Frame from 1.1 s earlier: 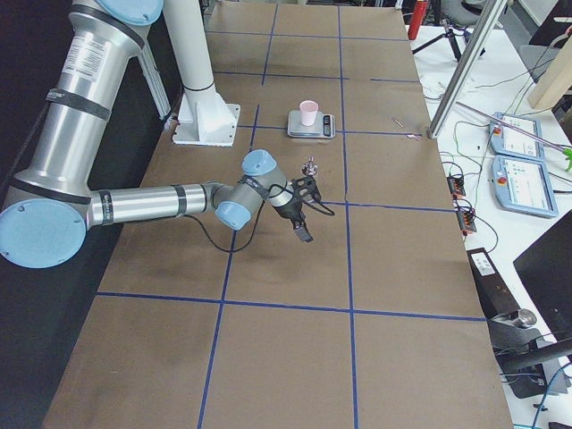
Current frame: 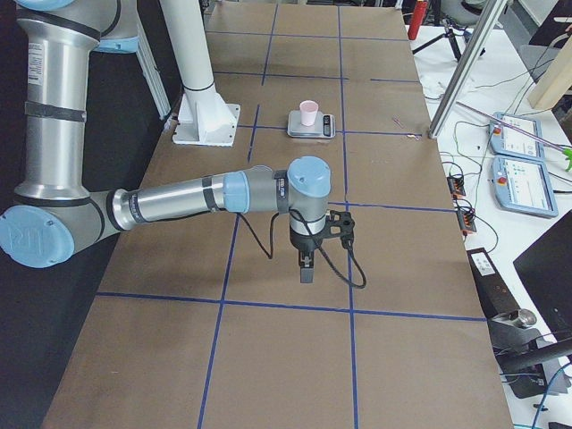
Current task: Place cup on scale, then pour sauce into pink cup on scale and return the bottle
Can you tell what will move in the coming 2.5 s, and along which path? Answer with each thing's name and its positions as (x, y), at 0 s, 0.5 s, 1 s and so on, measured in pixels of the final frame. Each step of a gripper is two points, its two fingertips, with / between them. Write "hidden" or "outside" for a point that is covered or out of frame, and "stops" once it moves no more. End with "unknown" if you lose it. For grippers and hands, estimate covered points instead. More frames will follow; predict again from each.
robot's right gripper: (300, 256)/(300, 286) (291, 269)/(290, 300) stops

